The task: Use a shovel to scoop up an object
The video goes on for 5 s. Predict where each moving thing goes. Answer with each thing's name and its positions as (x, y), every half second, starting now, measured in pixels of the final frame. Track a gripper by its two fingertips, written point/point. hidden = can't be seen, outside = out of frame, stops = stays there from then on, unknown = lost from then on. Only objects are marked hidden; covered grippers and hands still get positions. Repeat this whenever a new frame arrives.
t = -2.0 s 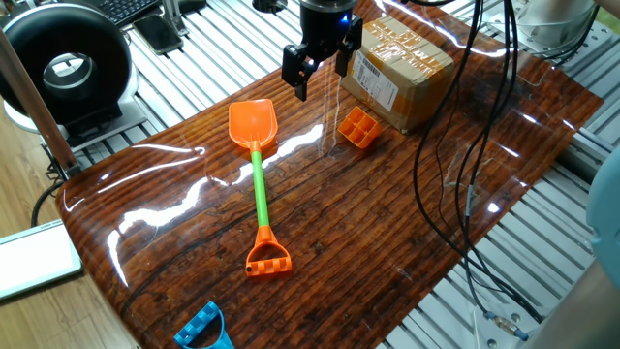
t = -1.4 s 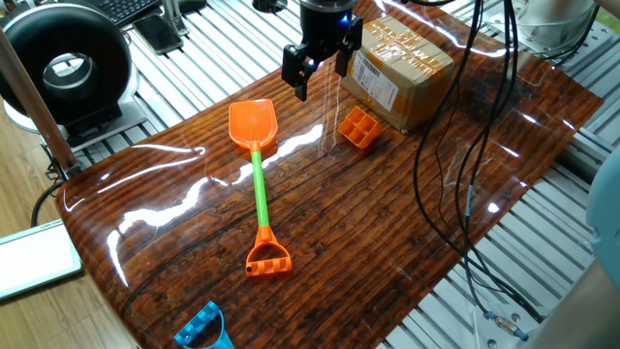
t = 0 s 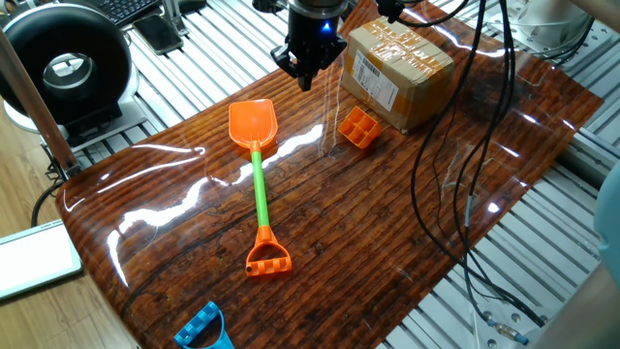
gripper: (301, 89)/(302, 89) (304, 90)/(305, 90) (311, 96)/(312, 96) (318, 94)/(319, 94) (314, 94)/(314, 94) (308, 91)/(312, 89) (283, 86)/(286, 84) (272, 88)/(278, 83) (253, 95)/(268, 83) (240, 106)/(255, 94) (246, 111)/(261, 99)

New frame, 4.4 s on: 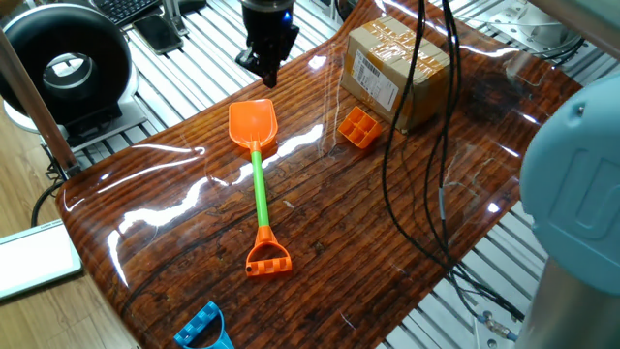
gripper: (240, 104)/(254, 93) (245, 110)/(260, 98) (248, 114)/(264, 101) (251, 125)/(266, 113) (261, 134)/(274, 120) (252, 140)/(264, 127) (238, 147)/(251, 133) (239, 150)/(251, 135) (230, 154)/(242, 137) (235, 152)/(245, 135) (228, 158)/(236, 141)

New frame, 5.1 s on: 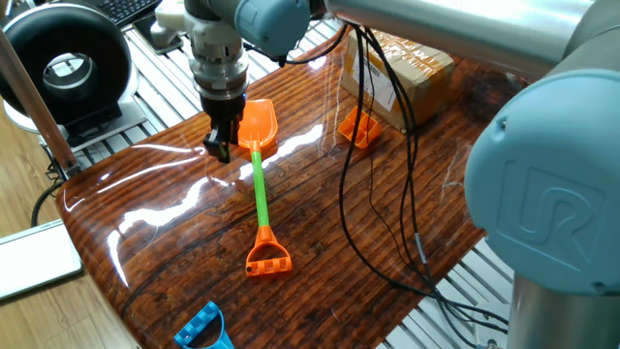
orange toy shovel with green shaft: (259, 182) (259, 182) (259, 182) (259, 182) (259, 182) (259, 182) (261, 181) (263, 180) (277, 176) stops
gripper: (225, 161)/(233, 144) (226, 162)/(233, 144) (222, 166)/(230, 149) (226, 167)/(233, 150) (231, 165)/(237, 148) (233, 165)/(239, 148) (248, 164)/(253, 146) (264, 162)/(268, 144) stops

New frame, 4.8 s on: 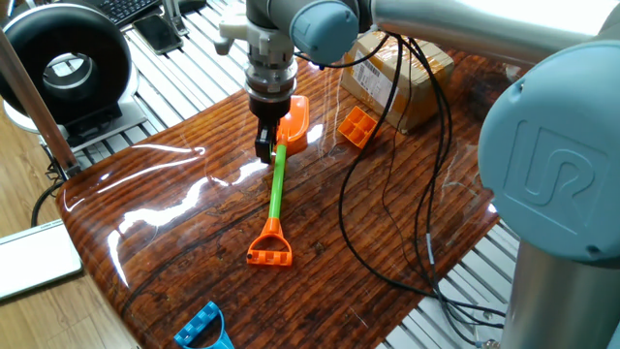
gripper: (266, 162)/(272, 144) (264, 162)/(270, 144) (263, 159)/(270, 142) (269, 154)/(275, 136) (274, 150)/(280, 132) (276, 150)/(281, 131) (280, 155)/(286, 135) (286, 154)/(291, 135) (288, 152)/(293, 132) (291, 160)/(297, 140) (287, 168)/(293, 148)

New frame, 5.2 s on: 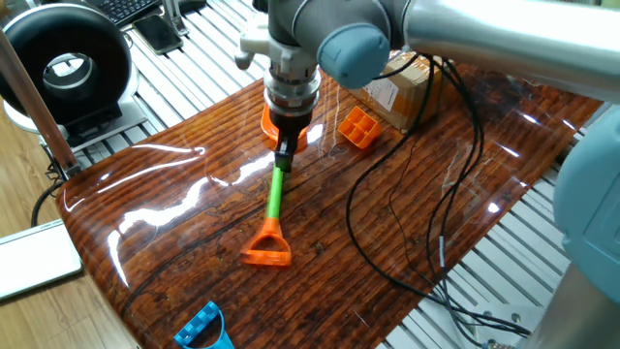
orange toy shovel with green shaft: (276, 176) (276, 176) (276, 176) (259, 174) stops
gripper: (285, 170)/(292, 149) (275, 172)/(281, 152) (269, 166)/(276, 146) (276, 159)/(283, 139) (278, 153)/(283, 137) (275, 152)/(281, 135) (265, 153)/(271, 136) (254, 152)/(260, 135) (245, 151)/(251, 133) (237, 150)/(243, 133) (235, 150)/(241, 134)

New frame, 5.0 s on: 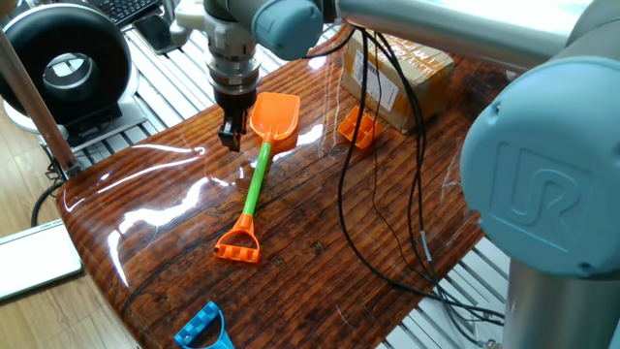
gripper: (235, 150)/(242, 133) (238, 152)/(244, 135) (252, 154)/(257, 138) (263, 158)/(269, 140) (262, 159)/(268, 138) (255, 161)/(258, 137) (259, 154)/(255, 130) (262, 156)/(252, 132) (271, 161)/(257, 139) (276, 160)/(259, 139) (271, 169)/(250, 146)

